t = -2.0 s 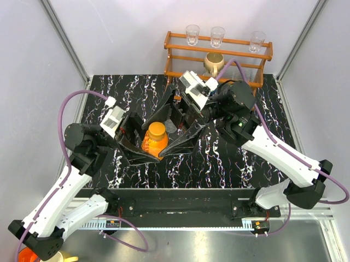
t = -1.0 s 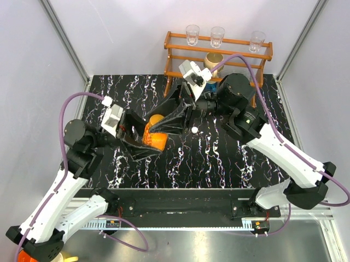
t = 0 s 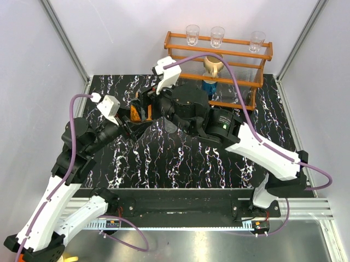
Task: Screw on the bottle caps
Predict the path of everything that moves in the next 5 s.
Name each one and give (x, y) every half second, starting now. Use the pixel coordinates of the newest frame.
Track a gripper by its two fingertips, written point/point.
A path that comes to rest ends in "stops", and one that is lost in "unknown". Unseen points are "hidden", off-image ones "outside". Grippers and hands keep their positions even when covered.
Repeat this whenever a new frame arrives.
orange juice bottle: (142, 108) (154, 125) (154, 135) (154, 141) (155, 134) (151, 121) (144, 111) (145, 121) (152, 139) stops
robot's left gripper: (143, 112)/(152, 121) (160, 128)/(161, 141) (162, 144)/(157, 159) (163, 144)/(158, 159) (162, 142)/(159, 157) (157, 122)/(161, 134) (143, 114)/(152, 123) (155, 124)/(159, 136) (160, 143)/(156, 158) stops
robot's right gripper: (132, 100)/(150, 91) (164, 109)/(175, 90) (157, 144)/(149, 117) (150, 137)/(145, 124) (148, 133)/(145, 121) (144, 106)/(149, 99) (136, 94)/(146, 90) (154, 97)/(174, 86) (161, 136)/(158, 111) (156, 139)/(148, 118) (154, 140)/(145, 119)

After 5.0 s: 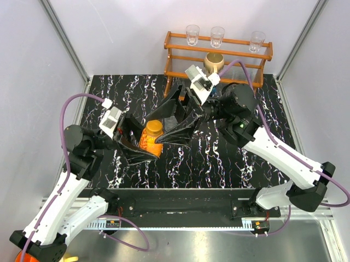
orange juice bottle: (151, 139) (151, 139) (151, 139) (151, 137) (149, 122) (144, 116) (148, 120) (150, 142) stops
robot's left gripper: (161, 142)/(157, 156) (160, 141)/(157, 156) (160, 142)/(157, 156) (160, 142)/(157, 156) (153, 122)/(158, 133) (143, 119)/(151, 127) (154, 125)/(157, 137) (158, 144)/(155, 159) stops
robot's right gripper: (154, 140)/(146, 119) (149, 139)/(141, 120) (148, 137)/(142, 122) (147, 134)/(143, 123) (140, 109)/(144, 102) (135, 102)/(145, 98) (149, 114)/(166, 102) (155, 135)/(153, 109) (153, 142)/(146, 122) (151, 143)/(143, 122) (148, 136)/(144, 124)

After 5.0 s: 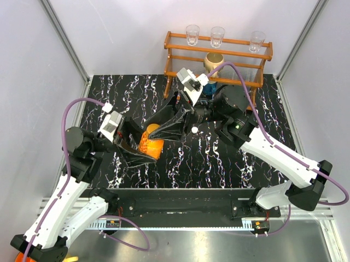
orange juice bottle: (151, 142) (152, 136) (148, 122) (143, 113) (143, 114) (145, 117) (145, 118) (150, 125) (142, 133) (125, 137) (117, 136)
robot's left gripper: (159, 143)/(156, 158) (158, 139)/(157, 152) (152, 125)/(157, 136) (141, 116)/(150, 124) (145, 119)/(152, 129) (148, 123)/(154, 133) (148, 123)/(154, 133) (137, 125)/(149, 142) (84, 99)/(109, 116) (82, 103)/(108, 114) (89, 105)/(114, 115)
robot's right gripper: (148, 136)/(144, 124) (145, 128)/(144, 118) (145, 110)/(150, 103) (144, 112)/(153, 103) (141, 110)/(151, 100) (140, 108)/(145, 101) (140, 111)/(145, 104) (147, 113)/(153, 106) (137, 131)/(142, 125) (113, 129)/(118, 123) (109, 133)/(115, 126)

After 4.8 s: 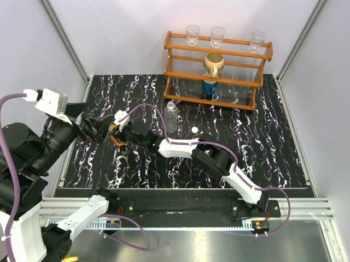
orange juice bottle: (117, 135) (117, 138) (117, 142) (117, 144) (117, 144) (117, 144) hidden (117, 144) stops
robot's left gripper: (88, 104)/(113, 115) (91, 106)/(115, 116) (92, 106)/(116, 115) (92, 107)/(115, 116) (95, 106)/(118, 116) (154, 106)/(165, 115) (197, 121)/(203, 129) (197, 124)/(201, 129) (189, 123)/(193, 127) (192, 125)/(197, 129) (193, 124)/(197, 127)
robot's right gripper: (109, 131)/(115, 124) (111, 136)/(116, 130) (109, 142)/(117, 134) (108, 149)/(119, 134) (112, 148)/(122, 131) (184, 123)/(199, 113) (230, 130)/(239, 129) (238, 131)/(246, 131) (238, 131)/(246, 131) (234, 131)/(242, 131) (233, 131)/(242, 131)

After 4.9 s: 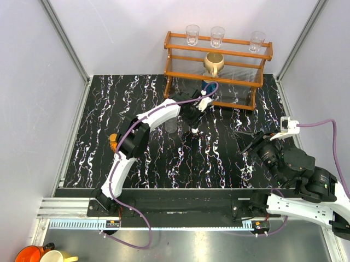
white bottle cap: (195, 130) (195, 130) (195, 130) (202, 123) (206, 118) (184, 122) (180, 121) (178, 120) (177, 118) stops
robot's left gripper: (193, 124)/(197, 128) (194, 125)/(197, 128) (193, 127)/(195, 129) (198, 132)/(198, 132) (204, 112)/(204, 112) (183, 120)/(183, 120) (179, 119)/(179, 119) (178, 118)/(178, 118) (176, 118)/(176, 118) (175, 117)/(175, 117) (177, 118)/(173, 118)
robot's right gripper: (233, 131)/(242, 131) (235, 131)/(244, 131) (235, 131)/(244, 131) (233, 132)/(243, 132) (212, 140)/(230, 123) (195, 136)/(207, 115) (188, 134)/(200, 112) (175, 131)/(185, 112) (173, 127)/(182, 113) (172, 125)/(179, 114) (172, 123)/(177, 115)

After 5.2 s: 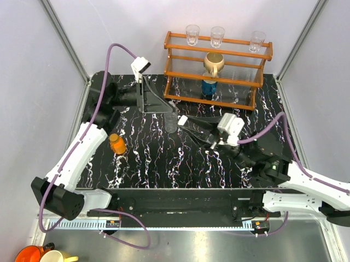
clear plastic bottle: (171, 118) (171, 118) (171, 118) (173, 117) (174, 128) (170, 154) (174, 166) (173, 167) (169, 167) (171, 169) (174, 171)
white bottle cap: (183, 121) (198, 125) (212, 128) (217, 129) (221, 132) (228, 132) (231, 132) (231, 132) (231, 132) (227, 131) (222, 130)
robot's left gripper: (174, 109)/(171, 110) (157, 99)/(169, 108) (161, 100)/(174, 110) (171, 104)/(176, 108) (186, 114)/(189, 119) (190, 149)/(191, 154) (195, 162)/(196, 167) (195, 163)/(196, 173) (194, 158)/(196, 176) (174, 143)/(175, 163) (162, 161)/(158, 179)
robot's right gripper: (180, 124)/(185, 116) (206, 128)/(211, 121) (207, 131)/(211, 124) (215, 131)/(220, 125) (216, 135)/(221, 129) (223, 135)/(228, 129) (227, 135)/(232, 128) (226, 135)/(231, 128) (226, 135)/(231, 128) (223, 134)/(228, 128) (217, 133)/(222, 127)

